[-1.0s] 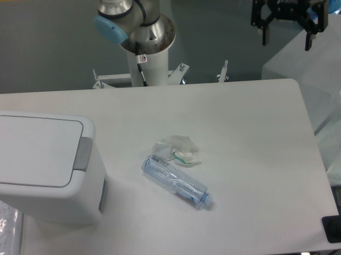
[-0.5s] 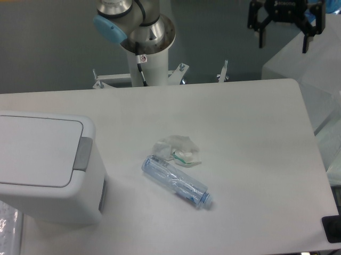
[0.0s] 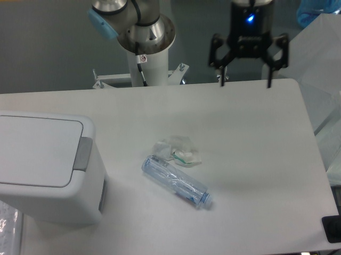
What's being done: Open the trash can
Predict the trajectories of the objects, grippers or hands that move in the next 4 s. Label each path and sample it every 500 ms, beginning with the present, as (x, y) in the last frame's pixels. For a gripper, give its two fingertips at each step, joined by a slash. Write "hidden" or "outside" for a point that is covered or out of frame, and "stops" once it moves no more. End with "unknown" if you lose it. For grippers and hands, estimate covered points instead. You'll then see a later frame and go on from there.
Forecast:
gripper: (270, 86)/(227, 85) (211, 119)/(170, 118) (158, 145)/(116, 145) (131, 152)/(89, 151) (128, 157)/(87, 156) (129, 158)/(88, 157) (129, 159)/(88, 158) (129, 160)/(89, 159) (143, 156)/(97, 154)

